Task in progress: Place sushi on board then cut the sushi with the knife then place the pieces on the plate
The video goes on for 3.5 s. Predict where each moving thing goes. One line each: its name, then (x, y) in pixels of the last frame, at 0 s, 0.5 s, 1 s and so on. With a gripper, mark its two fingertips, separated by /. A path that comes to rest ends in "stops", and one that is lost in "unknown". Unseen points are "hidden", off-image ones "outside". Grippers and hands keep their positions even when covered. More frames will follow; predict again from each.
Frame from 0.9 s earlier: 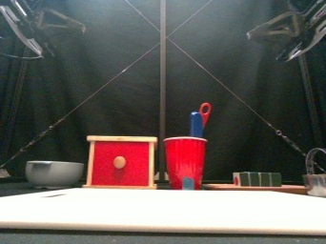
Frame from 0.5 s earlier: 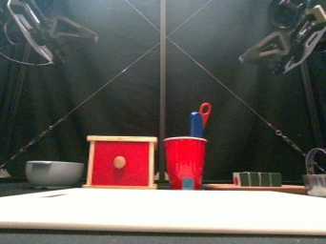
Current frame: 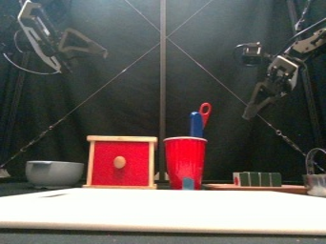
green toy sushi roll: (257, 179) (257, 179) (257, 179) (257, 179) (254, 175) (250, 153) (258, 139) (252, 137)
robot's left gripper: (97, 49)/(97, 49) (98, 51)/(98, 51) (98, 53)/(98, 53) (98, 55)/(98, 55) (97, 57)/(97, 57) (94, 62)/(94, 62) (93, 64)/(93, 64) (92, 65)/(92, 65)
robot's right gripper: (247, 108)/(247, 109) (249, 136)/(247, 138) (256, 159)/(251, 159) (260, 175)/(254, 174) (256, 174)/(254, 174) (247, 146)/(254, 152) (249, 127)/(265, 138) (241, 123)/(266, 136)

